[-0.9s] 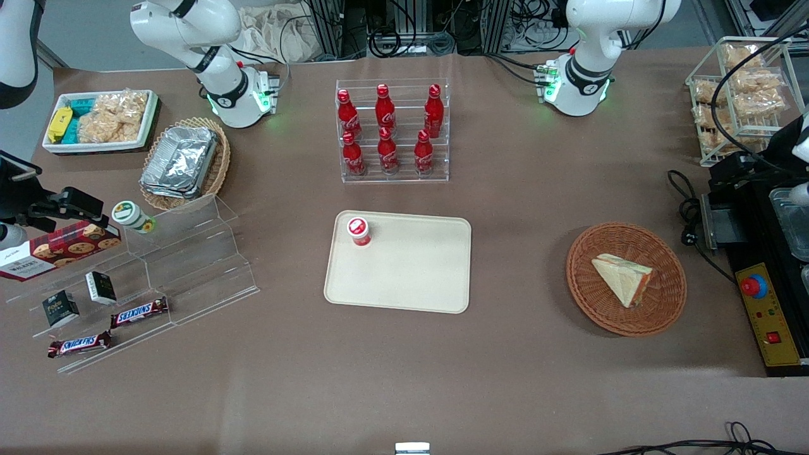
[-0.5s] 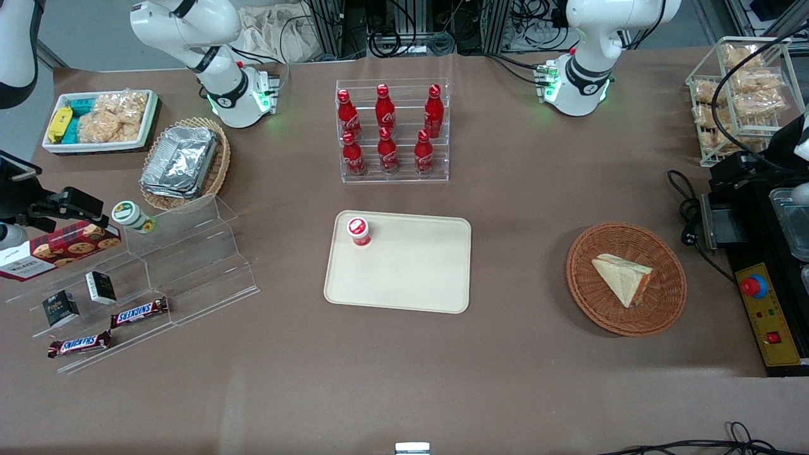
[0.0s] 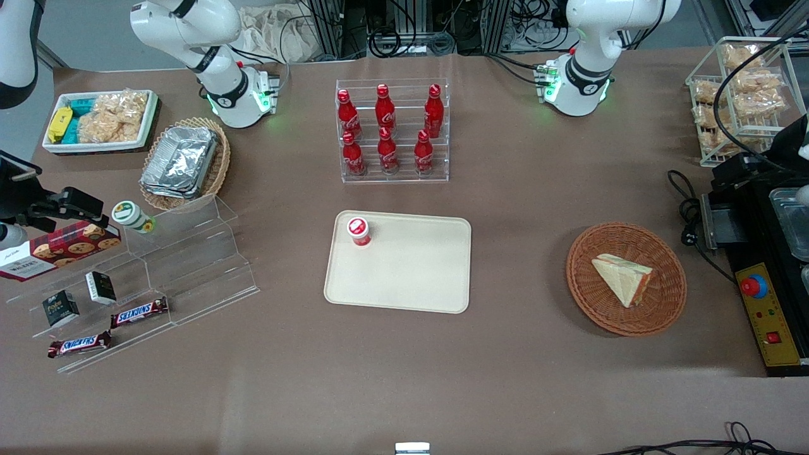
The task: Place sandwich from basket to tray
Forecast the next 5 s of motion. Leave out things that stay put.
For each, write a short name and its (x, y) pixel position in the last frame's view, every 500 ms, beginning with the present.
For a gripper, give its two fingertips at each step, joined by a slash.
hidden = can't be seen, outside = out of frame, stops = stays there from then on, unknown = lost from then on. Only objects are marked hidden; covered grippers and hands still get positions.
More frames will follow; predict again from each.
wrapped triangular sandwich: (623, 278) (623, 278) (623, 278) (623, 278) (623, 279) (622, 280) (632, 270) (649, 250) (572, 214) hidden hidden
gripper: (717, 195)/(768, 189) (707, 205)/(756, 198) (683, 252)/(720, 240) (654, 284)/(682, 269) (636, 292)/(660, 275) (628, 292)/(645, 280) (636, 296)/(641, 293) (664, 264)/(671, 261) (588, 220)/(596, 217) (491, 229)/(498, 227) (458, 261)/(464, 259)

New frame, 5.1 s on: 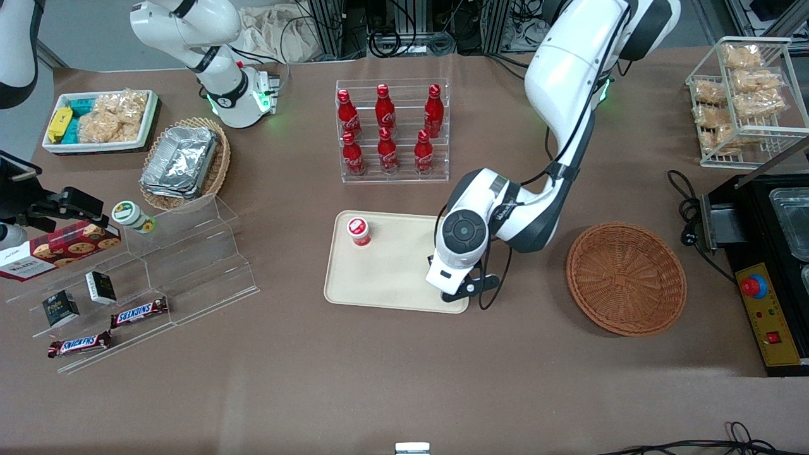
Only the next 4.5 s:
gripper: (453, 263)/(459, 261) (446, 269)/(456, 265) (436, 277)/(468, 260) (495, 269)/(528, 241) (549, 271)/(583, 241) (625, 261)/(663, 236) (686, 226)/(731, 213) (672, 201)/(720, 193) stops

